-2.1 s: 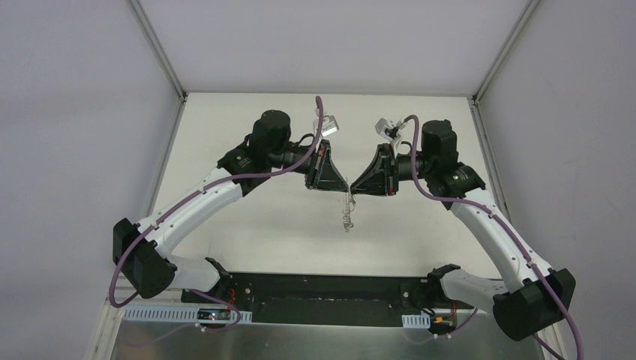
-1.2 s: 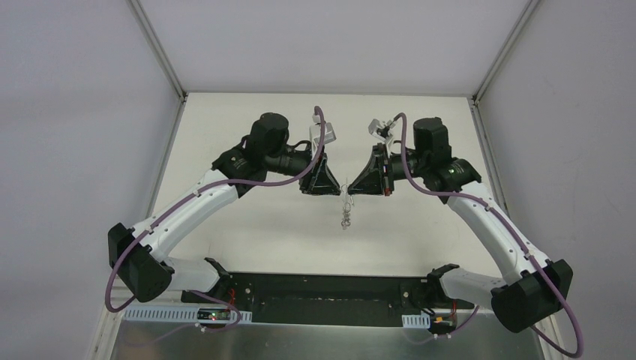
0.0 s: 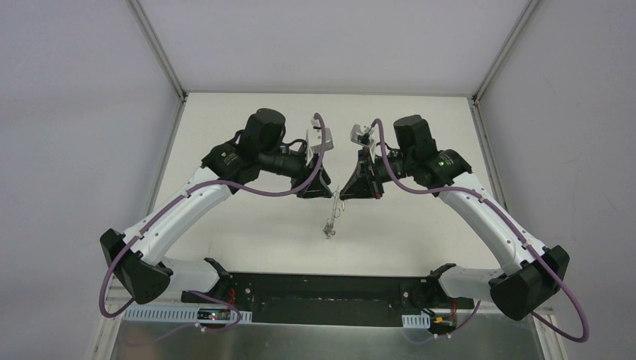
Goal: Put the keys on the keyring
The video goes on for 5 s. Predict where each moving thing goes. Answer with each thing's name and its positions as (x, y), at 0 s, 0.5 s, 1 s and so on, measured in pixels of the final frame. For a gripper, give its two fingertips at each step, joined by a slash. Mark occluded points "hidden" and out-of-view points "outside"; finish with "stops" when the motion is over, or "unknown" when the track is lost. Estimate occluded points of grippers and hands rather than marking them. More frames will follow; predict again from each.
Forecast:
large metal keyring: (334, 209) (334, 210) (336, 210) (338, 211) (337, 211) (339, 208) (345, 203) stops
key with green tag: (343, 206) (343, 207) (342, 208) (343, 206) (344, 207) (348, 204) (355, 200) (359, 198) (357, 198) stops
key with dark tag: (328, 232) (328, 232) (333, 230) (336, 232) (332, 230) (334, 225) (338, 218) (344, 221) (342, 221) (344, 222) (342, 217)
robot's left gripper: (331, 182)/(333, 193) (339, 186)/(340, 190) (341, 186)/(342, 192) (341, 192)/(341, 194) (341, 193)/(341, 193) (346, 190)/(346, 190) (351, 182)/(351, 182) stops
robot's right gripper: (340, 196)/(340, 196) (339, 197)/(339, 197) (339, 197)/(339, 197) (340, 196)/(340, 196) (340, 196)/(340, 196) (349, 189)/(349, 183) stops

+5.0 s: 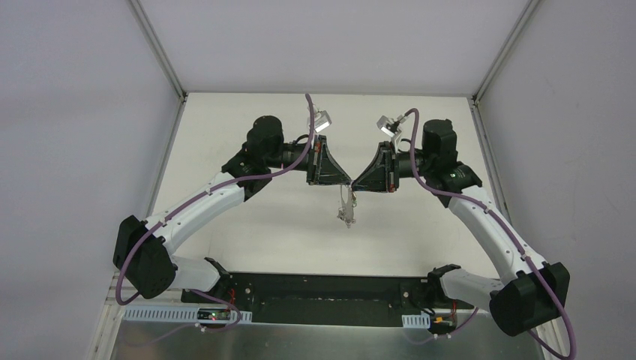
key with dark tag: (342, 217) (344, 220) (341, 225) (338, 231) (329, 222) (340, 231) (339, 230) (337, 230) (333, 228) (338, 227) (344, 227)
robot's left gripper: (351, 179)/(351, 179) (351, 179)/(351, 179) (344, 181)/(345, 184) (336, 183)/(337, 193) (342, 185)/(343, 191) (345, 186)/(346, 188) stops

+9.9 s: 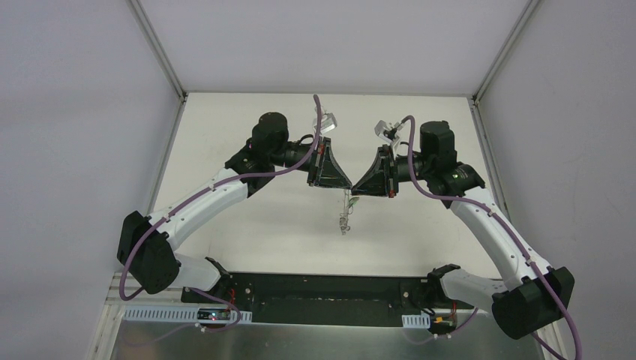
key with dark tag: (343, 228) (341, 227) (338, 225) (338, 226) (339, 226) (339, 229) (340, 229) (338, 231) (326, 234) (330, 221) (339, 228)
robot's left gripper: (353, 184)/(353, 184) (347, 189)/(348, 192) (341, 188)/(342, 197) (345, 193)/(346, 198) (346, 195)/(346, 197) (346, 196)/(346, 196) (346, 194)/(346, 194) stops

